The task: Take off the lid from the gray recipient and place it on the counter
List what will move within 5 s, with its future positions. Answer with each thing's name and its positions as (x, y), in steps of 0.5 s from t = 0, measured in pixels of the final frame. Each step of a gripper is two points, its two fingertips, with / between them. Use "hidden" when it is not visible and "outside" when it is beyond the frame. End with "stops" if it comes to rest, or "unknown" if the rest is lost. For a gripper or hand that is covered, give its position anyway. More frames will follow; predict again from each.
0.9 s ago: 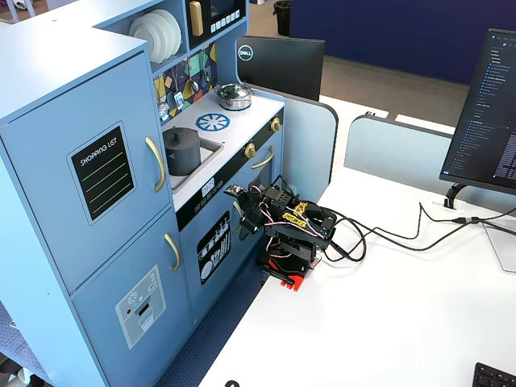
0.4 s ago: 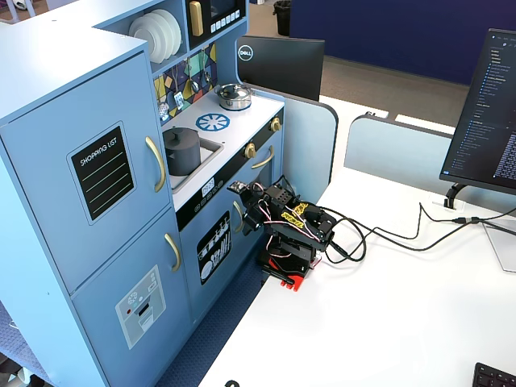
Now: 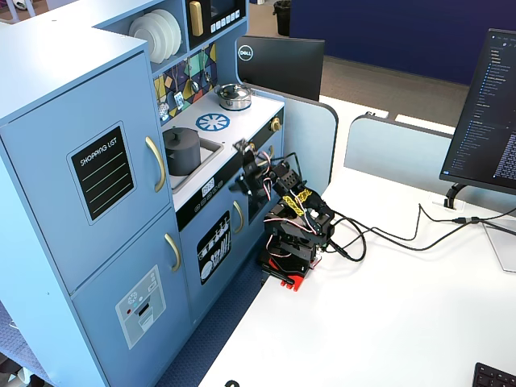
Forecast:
gray pot lid: (181, 138) (181, 138) (181, 138) (181, 138) (181, 138) (184, 120) (220, 117) (230, 125) (230, 129) stops
black robot gripper: (230, 190)/(229, 187) (202, 147)/(210, 141) (185, 144)/(193, 137) (169, 142)/(177, 134) (168, 140)/(170, 135) (175, 121)/(178, 116) (214, 116)/(217, 112) (225, 123)/(228, 120) (220, 126)/(228, 122) (214, 128)/(229, 122) (210, 117)/(227, 113)

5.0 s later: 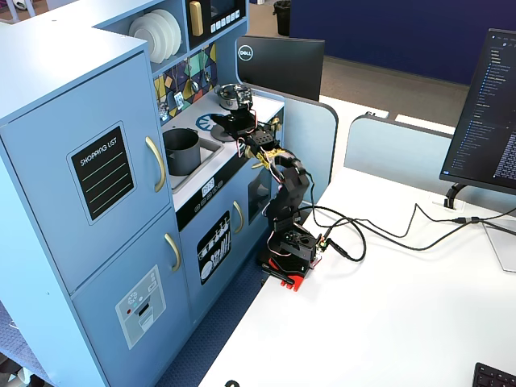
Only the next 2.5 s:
black robot gripper: (210, 117)/(227, 113) (239, 184)/(237, 177) (226, 223)/(224, 219) (231, 229)/(230, 226) (237, 235)/(235, 232) (241, 240)/(239, 237)

